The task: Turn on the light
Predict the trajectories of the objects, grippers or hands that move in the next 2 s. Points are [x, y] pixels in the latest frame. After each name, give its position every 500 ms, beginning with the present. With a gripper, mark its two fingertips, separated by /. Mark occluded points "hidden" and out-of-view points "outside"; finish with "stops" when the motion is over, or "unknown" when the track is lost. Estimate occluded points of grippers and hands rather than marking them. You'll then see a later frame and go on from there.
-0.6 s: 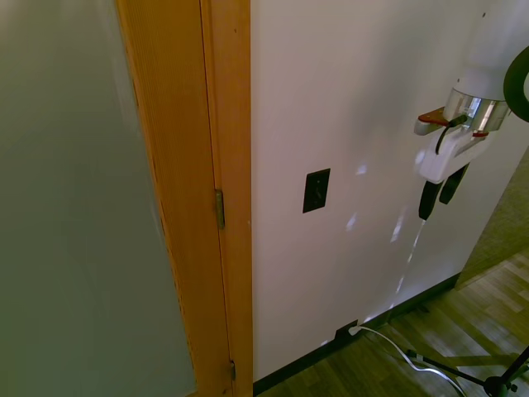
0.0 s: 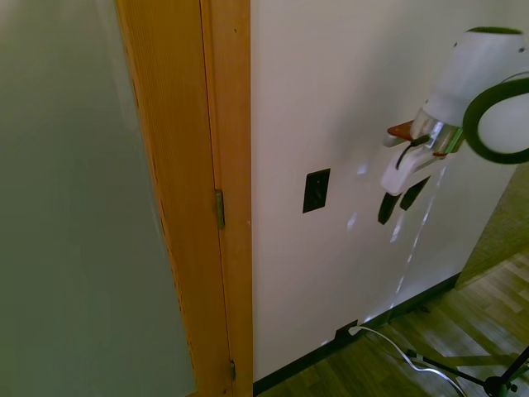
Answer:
white Franka gripper with black fingers: [382, 223]/[403, 209] [312, 209]/[338, 205] [308, 207]/[333, 203] [311, 205]/[327, 202] [315, 203]/[321, 200]

